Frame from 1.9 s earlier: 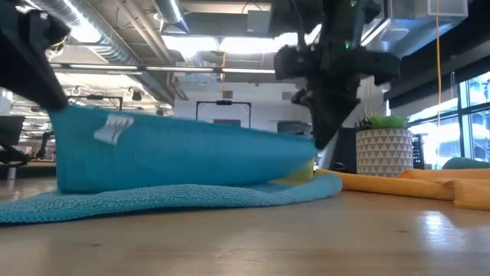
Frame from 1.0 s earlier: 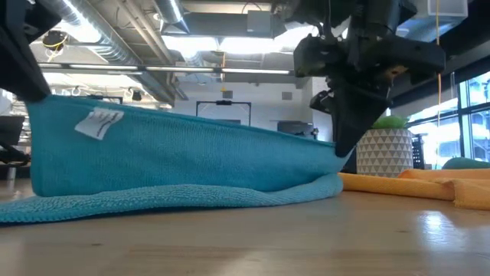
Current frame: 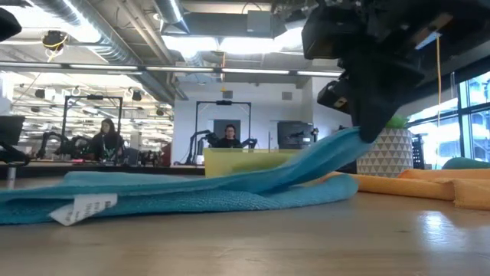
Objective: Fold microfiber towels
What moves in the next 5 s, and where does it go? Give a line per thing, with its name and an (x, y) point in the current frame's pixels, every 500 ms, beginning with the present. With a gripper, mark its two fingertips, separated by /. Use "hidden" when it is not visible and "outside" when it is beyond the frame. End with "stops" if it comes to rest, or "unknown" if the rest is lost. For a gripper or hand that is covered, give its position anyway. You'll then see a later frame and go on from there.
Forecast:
blue microfiber towel: (176, 190) (184, 196) (184, 196) (178, 193) (170, 189) (168, 192) (167, 197) (159, 199) (155, 199) stops
robot's left gripper: outside outside (59, 183)/outside (22, 203)/(19, 204) outside outside outside outside outside outside (0, 173)/outside
robot's right gripper: (368, 142)/(364, 144) (398, 143)/(382, 150) (368, 150)/(357, 152) (361, 149)/(350, 148) (346, 151)/(337, 148) (357, 173)/(348, 168) (350, 172)/(343, 168) (287, 124)/(285, 127) (267, 168)/(267, 170) (248, 103)/(245, 110) (253, 126)/(253, 132)

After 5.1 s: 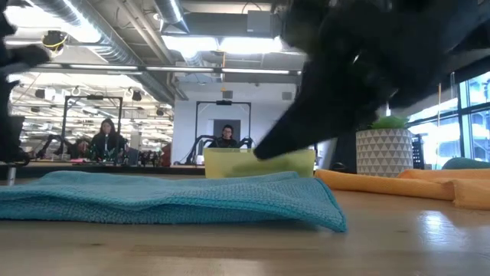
blue microfiber towel: (155, 199) (154, 199) (142, 198) (122, 197) (122, 196) (122, 196) (113, 200) (89, 210) (78, 215) stops
robot's left gripper: (16, 160)/outside (52, 183)/(30, 198) (21, 197)/outside (5, 200)/outside (36, 115)/(9, 116) (44, 149)/(21, 157) outside outside outside outside outside
robot's right gripper: (257, 153)/(259, 154) (251, 201)/(252, 200) (246, 199)/(246, 199) (227, 181)/(227, 181) (200, 104)/(202, 110) (115, 108)/(133, 108) (15, 173)/(45, 149) (35, 229)/(67, 183) outside/(27, 263) outside (63, 258)/(74, 218)

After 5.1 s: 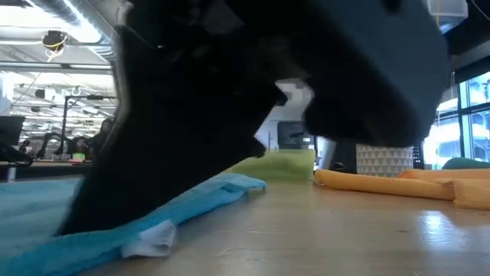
blue microfiber towel: (80, 215) (80, 215) (80, 215) (80, 216) (81, 217) (88, 217) (112, 215) (130, 197) (140, 172) (136, 138) (120, 122)
robot's left gripper: outside outside outside outside outside outside (7, 77)/(6, 77) (103, 81)/(103, 81) (114, 72)/(114, 72) (3, 35)/(2, 35) (37, 42)/(36, 42)
robot's right gripper: (82, 265)/(88, 226) (95, 198)/(99, 177) (87, 246)/(94, 208) outside/(116, 236) outside/(115, 251) outside/(148, 242) (46, 145)/(98, 156) (130, 224)/(161, 205) (148, 228)/(190, 198) (281, 145)/(280, 145) (251, 92)/(250, 92)

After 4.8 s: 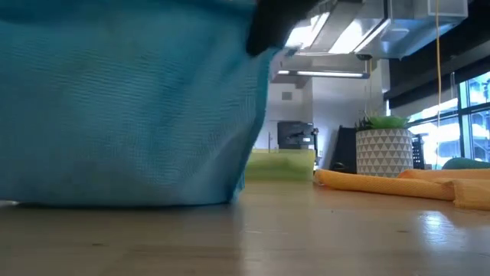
blue microfiber towel: (124, 106) (115, 147) (129, 165) (140, 169) (154, 174) (164, 178) (168, 179) (168, 179) (168, 179) (168, 179) (160, 178)
robot's left gripper: outside (57, 90)/(57, 90) (83, 125)/(83, 126) (101, 131)/(101, 132) (99, 122)/(98, 127) (89, 124)/(86, 128) (78, 125)/(75, 128) (56, 131)/(52, 135) (73, 127)/(60, 139) (81, 133)/(59, 155) (65, 131)/(40, 153)
robot's right gripper: (257, 56)/(256, 56) (233, 129)/(232, 129) (229, 161)/(229, 161) (229, 165)/(229, 163) (243, 189)/(243, 187) (233, 158)/(234, 155) (213, 136)/(220, 129) (173, 153)/(177, 148) (176, 152)/(174, 149) (186, 205)/(188, 181) (173, 206)/(176, 199)

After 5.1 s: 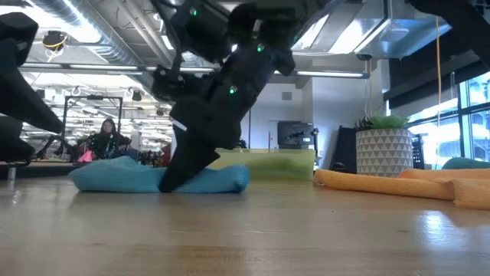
blue microfiber towel: (158, 177) (188, 159) (225, 136) (248, 125) (251, 132) (252, 140) (252, 146) (255, 152) (257, 156) stops
robot's left gripper: (58, 131)/(31, 153) (51, 130)/(23, 152) (48, 131)/(19, 152) (49, 130)/(21, 151) (40, 134)/(8, 154) (51, 130)/(24, 150) (123, 117)/(121, 130) (162, 85)/(169, 95) (205, 120)/(206, 130) (188, 128)/(187, 138) (187, 111)/(188, 119)
robot's right gripper: (174, 202)/(177, 197) (188, 153)/(188, 153) (229, 100)/(229, 100) (253, 102)/(253, 102) (263, 139)/(263, 138) (246, 122)/(246, 121) (238, 136)/(238, 135) (252, 122)/(253, 117) (271, 122)/(272, 121) (270, 148)/(270, 142) (275, 166)/(275, 162)

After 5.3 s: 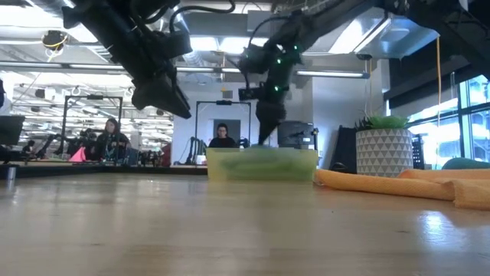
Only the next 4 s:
robot's left gripper: (187, 110)/(188, 117) (180, 115)/(180, 122) (179, 111)/(179, 119) (158, 98)/(158, 105) (139, 104)/(137, 108) (187, 48)/(182, 45) (207, 58)/(204, 55) (213, 54)/(212, 53) (216, 65)/(213, 60)
robot's right gripper: (260, 144)/(261, 141) (256, 153)/(259, 150) (243, 123)/(247, 121) (243, 121)/(246, 121) (284, 104)/(285, 106) (290, 92)/(289, 96) (275, 115)/(276, 115) (295, 117)/(297, 116) (336, 137)/(335, 138)

